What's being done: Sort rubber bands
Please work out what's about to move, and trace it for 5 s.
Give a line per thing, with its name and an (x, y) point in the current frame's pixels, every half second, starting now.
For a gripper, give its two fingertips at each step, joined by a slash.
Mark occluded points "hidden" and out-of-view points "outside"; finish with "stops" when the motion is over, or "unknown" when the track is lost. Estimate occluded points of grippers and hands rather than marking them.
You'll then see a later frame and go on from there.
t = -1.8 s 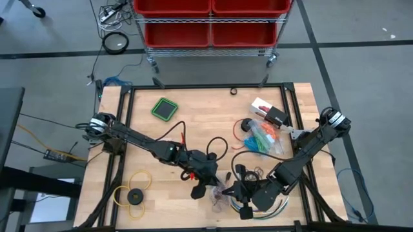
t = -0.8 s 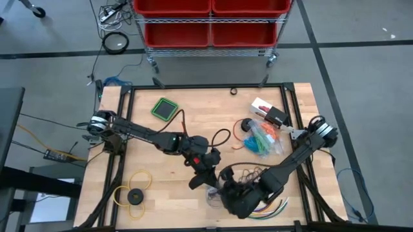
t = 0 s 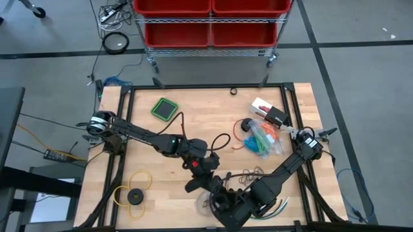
clear plastic bag with dark rubber bands: (207, 202) (206, 202) (205, 202) (207, 198) (219, 185) (231, 172) (232, 168) (231, 166) (230, 165) (228, 169) (225, 179)
robot's left gripper: (216, 193)/(216, 194) (216, 197)/(216, 197) (216, 196)/(216, 196) (217, 192)/(216, 192) (223, 179)/(222, 179) (231, 163)/(231, 163) (236, 150)/(236, 150) (233, 151)/(233, 151) (231, 156)/(231, 156) (230, 161)/(230, 161) (219, 172)/(219, 173)
robot's right gripper: (211, 196)/(211, 196) (205, 197)/(205, 197) (209, 197)/(208, 195) (217, 198)/(215, 193) (231, 200)/(231, 195) (236, 198)/(238, 194) (226, 189)/(228, 185) (224, 187)/(224, 184) (223, 181)/(224, 176) (232, 174)/(232, 170) (238, 183)/(238, 183)

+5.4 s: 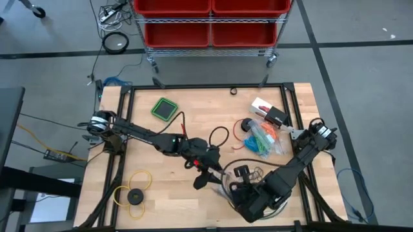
clear plastic bag with dark rubber bands: (224, 187) (229, 192) (232, 197) (227, 198) (221, 199) (217, 198) (215, 197) (215, 193) (214, 189) (213, 185) (214, 184)
robot's left gripper: (224, 175)/(222, 183) (228, 165)/(222, 179) (215, 170)/(208, 185) (215, 180)/(207, 191) (216, 185)/(208, 195) (217, 186)/(210, 194) (215, 185)/(209, 190) (210, 180)/(209, 180) (206, 184)/(206, 184) (198, 173)/(198, 173) (197, 177)/(197, 177)
robot's right gripper: (236, 192)/(236, 192) (240, 198)/(240, 198) (241, 200)/(241, 200) (235, 203)/(235, 203) (231, 202)/(231, 202) (228, 202)/(228, 202) (226, 202)/(226, 202) (226, 201)/(226, 201) (222, 194)/(222, 194) (223, 189)/(221, 181) (227, 192)/(226, 184)

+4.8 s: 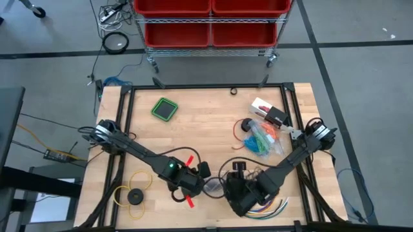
robot's right gripper: (228, 187)/(228, 179) (233, 184)/(234, 179) (238, 173)/(239, 169) (234, 173)/(234, 169) (226, 172)/(226, 166) (223, 175)/(223, 172) (223, 173)/(222, 173) (219, 174)/(219, 174) (223, 168)/(223, 168) (216, 175)/(216, 175) (213, 176)/(213, 176)

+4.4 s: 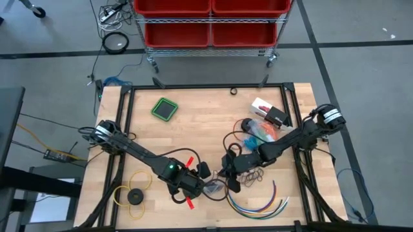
bunch of thin brown rubber bands: (252, 176) hidden hidden hidden (250, 177) (246, 178) (241, 180) (238, 183) (235, 183) (234, 183) hidden
robot's left gripper: (197, 179)/(197, 179) (197, 179)/(197, 179) (197, 179)/(197, 179) (198, 180)/(198, 180) (198, 180)/(197, 180) (197, 180)/(197, 180) (198, 180)/(198, 181) (199, 181)/(199, 181) (207, 184)/(207, 184) (207, 187)/(207, 187) (210, 187)/(210, 187)
robot's right gripper: (218, 176)/(218, 176) (212, 174)/(212, 174) (227, 177)/(227, 177) (247, 188)/(247, 185) (249, 184)/(249, 184) (245, 184)/(245, 184) (236, 188)/(236, 188) (227, 184)/(227, 184) (218, 186)/(218, 186) stops

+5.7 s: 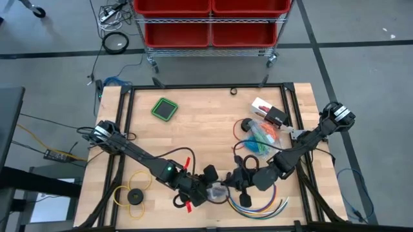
clear plastic bag with dark rubber bands: (217, 191) (217, 191) (217, 191) (217, 191) (217, 191) (218, 194) (218, 195) (218, 195) (218, 196) (219, 200) (219, 200)
robot's left gripper: (211, 186)/(211, 186) (211, 186)/(211, 186) (211, 186)/(211, 186) (210, 186)/(210, 186) (210, 186)/(210, 186) (213, 189)/(213, 189) (213, 191)/(213, 191) (213, 191)/(213, 191) (213, 191)/(213, 191) (215, 195)/(215, 195) (217, 192)/(217, 192)
robot's right gripper: (221, 185)/(221, 185) (226, 186)/(226, 186) (236, 189)/(236, 185) (251, 193)/(251, 189) (259, 182)/(260, 179) (260, 178)/(261, 177) (253, 184)/(253, 184) (242, 194)/(242, 194) (231, 200)/(231, 200) stops

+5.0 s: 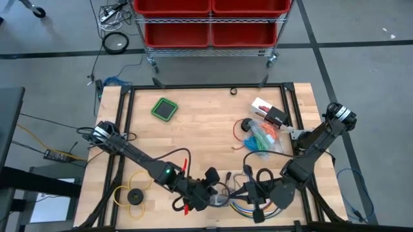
bunch of thin brown rubber bands: (237, 182) (237, 182) (237, 182) (238, 181) (238, 180) (238, 180) (238, 180) (236, 181) (235, 181) (229, 185) (228, 183)
robot's right gripper: (229, 198)/(229, 198) (231, 192)/(231, 192) (230, 192)/(230, 192) (234, 196)/(233, 188) (246, 190)/(246, 184) (245, 177)/(246, 172) (243, 175)/(244, 170) (241, 171)/(241, 171) (239, 174)/(239, 174) (232, 183)/(232, 183) (232, 184)/(232, 184)

